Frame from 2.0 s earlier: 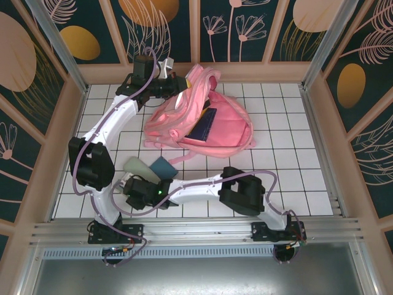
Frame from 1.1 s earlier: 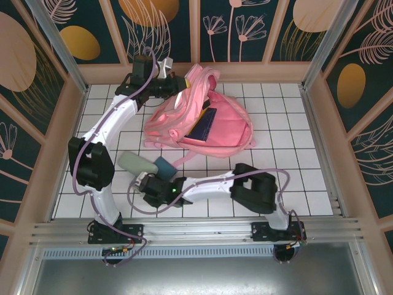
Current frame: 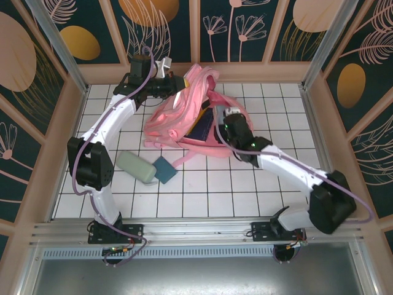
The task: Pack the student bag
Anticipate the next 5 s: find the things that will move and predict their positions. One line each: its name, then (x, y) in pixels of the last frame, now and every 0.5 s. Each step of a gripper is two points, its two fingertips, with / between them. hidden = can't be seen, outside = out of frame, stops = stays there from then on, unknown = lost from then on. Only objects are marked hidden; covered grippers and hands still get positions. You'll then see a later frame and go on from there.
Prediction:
pale green pencil case: (136, 167) (136, 167) (136, 167) (136, 167) (136, 167) (136, 167) (136, 167) (139, 165) (152, 154) (198, 147) (221, 119)
robot's right gripper: (218, 128)/(226, 128) (184, 119)/(190, 118) (172, 116)/(180, 120) (202, 113)/(213, 118) (182, 149)/(193, 142) (143, 177)/(157, 160) (134, 178)/(148, 161) (137, 178)/(145, 167) (157, 172)/(167, 161) (199, 164)/(212, 157) (221, 135)/(235, 132)

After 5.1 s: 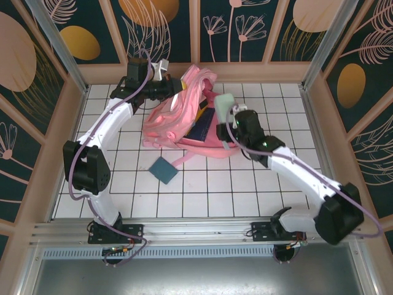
pale green pencil case: (225, 112) (219, 116) (213, 119) (206, 122) stops
dark teal wallet: (163, 170) (163, 170) (163, 170) (163, 170) (163, 170) (163, 170) (165, 173) (177, 170) (188, 163) (195, 135) (201, 113)
robot's right gripper: (220, 127)/(235, 125) (210, 118)/(225, 119) (197, 124)/(216, 129) (211, 122)/(230, 126) (169, 169)/(187, 160) (152, 174)/(168, 160) (157, 179)/(170, 166) (163, 173)/(169, 168) (192, 162)/(194, 161) (224, 121)/(225, 122) (196, 102)/(204, 108)

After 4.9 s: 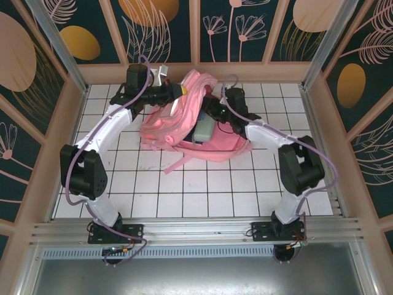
pink backpack: (195, 121) (195, 123) (195, 127) (194, 136) (189, 140) (186, 140) (186, 138) (186, 134) (187, 131) stops
robot's left gripper: (184, 91)/(184, 91) (184, 92)/(184, 92) (194, 111)/(195, 111) (207, 153)/(211, 155) (156, 145)/(167, 142) (126, 151)/(130, 147) (137, 136)/(139, 133) (155, 102)/(164, 97) (153, 118)/(161, 114) (162, 163)/(169, 160) (193, 175)/(201, 176)
robot's right gripper: (202, 105)/(206, 107) (205, 110)/(216, 116) (249, 110)/(262, 119) (243, 109)/(256, 117) (230, 108)/(242, 114) (229, 126)/(239, 131) (225, 136)/(235, 139) (208, 159)/(218, 161) (222, 142)/(234, 146) (226, 118)/(238, 126) (224, 125)/(232, 134)

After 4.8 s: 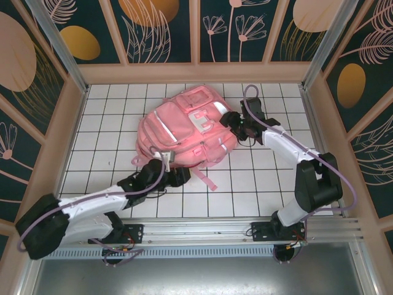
robot's left gripper: (182, 172)/(190, 171) (199, 175)/(207, 177) (198, 172)/(208, 173) (198, 171)/(206, 173) (195, 172)/(202, 173) (194, 170)/(203, 171) (197, 169)/(204, 169) (196, 168)/(204, 166) (198, 162)/(204, 160) (197, 164)/(198, 163) (197, 164)/(197, 164)
robot's right gripper: (223, 122)/(232, 130) (224, 125)/(233, 133) (226, 124)/(236, 134) (230, 143)/(238, 152) (228, 142)/(229, 142) (226, 139)/(226, 139) (222, 137)/(222, 137) stops

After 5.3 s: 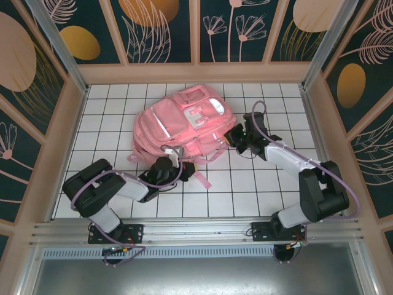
pink backpack: (182, 127) (186, 127) (189, 127) (192, 128) (196, 130) (201, 131) (205, 132) (212, 132) (204, 127) (200, 126) (197, 126)
robot's left gripper: (195, 165)/(195, 165) (188, 169)/(188, 169) (180, 171)/(180, 171) (183, 173)/(184, 173) (202, 176)/(203, 176) (202, 176)/(202, 176) (198, 177)/(198, 177) (196, 178)/(196, 179) (198, 178)/(198, 178) (208, 174)/(209, 174) (209, 174)/(209, 174)
robot's right gripper: (226, 137)/(226, 137) (231, 133)/(231, 133) (238, 125)/(245, 132) (218, 144)/(225, 152) (215, 153)/(220, 160) (222, 154)/(222, 154) (239, 151)/(239, 151) (251, 145)/(251, 145) (242, 131)/(242, 132) (239, 120)/(246, 126) (224, 153)/(231, 161)

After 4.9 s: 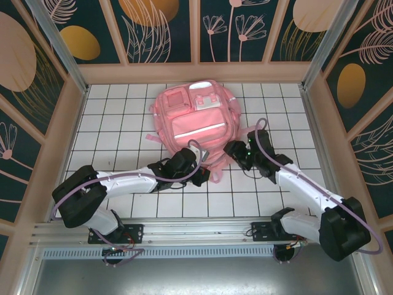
pink backpack: (197, 126) (197, 126) (198, 126) (201, 127) (205, 129) (207, 131) stops
robot's left gripper: (209, 174)/(209, 174) (209, 174)/(209, 174) (205, 174)/(205, 174) (200, 172)/(200, 172) (198, 171)/(198, 171) (198, 174)/(198, 174) (204, 180)/(204, 181) (202, 180)/(202, 180) (196, 176)/(196, 177) (187, 171)/(187, 171) (178, 163)/(178, 163)
robot's right gripper: (225, 149)/(233, 156) (217, 151)/(223, 157) (222, 153)/(222, 153) (232, 150)/(232, 150) (243, 149)/(243, 149) (247, 139)/(254, 146) (222, 158)/(230, 165) (216, 165)/(220, 169) (219, 164)/(219, 164) (224, 163)/(224, 163) (230, 163)/(230, 163)

